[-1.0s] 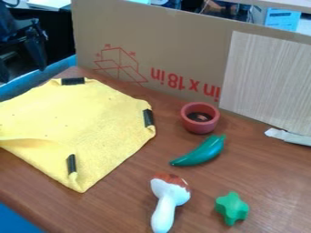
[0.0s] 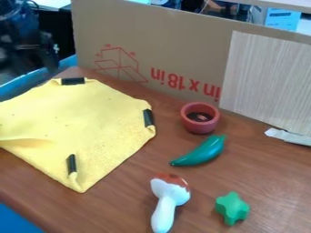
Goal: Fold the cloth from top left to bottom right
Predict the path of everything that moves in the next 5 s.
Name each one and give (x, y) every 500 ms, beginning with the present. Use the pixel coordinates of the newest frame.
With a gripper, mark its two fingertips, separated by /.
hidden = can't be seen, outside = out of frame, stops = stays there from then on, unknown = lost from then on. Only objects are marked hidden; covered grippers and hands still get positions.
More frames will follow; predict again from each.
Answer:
black robot gripper: (22, 75)/(53, 72) (37, 65)/(56, 60) (60, 62)/(56, 57) (59, 70)/(57, 61) (63, 74)/(60, 65) (66, 79)/(63, 70) (69, 82)/(65, 74) (69, 82)/(66, 75) (72, 80)/(68, 72) (71, 84)/(69, 77) (69, 83)/(67, 77)

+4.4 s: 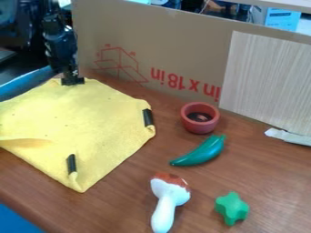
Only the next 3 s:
yellow cloth with black tape: (75, 126) (75, 125) (74, 124) (73, 123) (71, 122) (72, 130) (72, 135)
black robot gripper: (72, 85)/(69, 77) (69, 83)/(67, 77) (66, 82)/(65, 76) (63, 80)/(63, 76) (60, 79)/(59, 74) (51, 102)/(52, 97) (46, 116)/(47, 111)

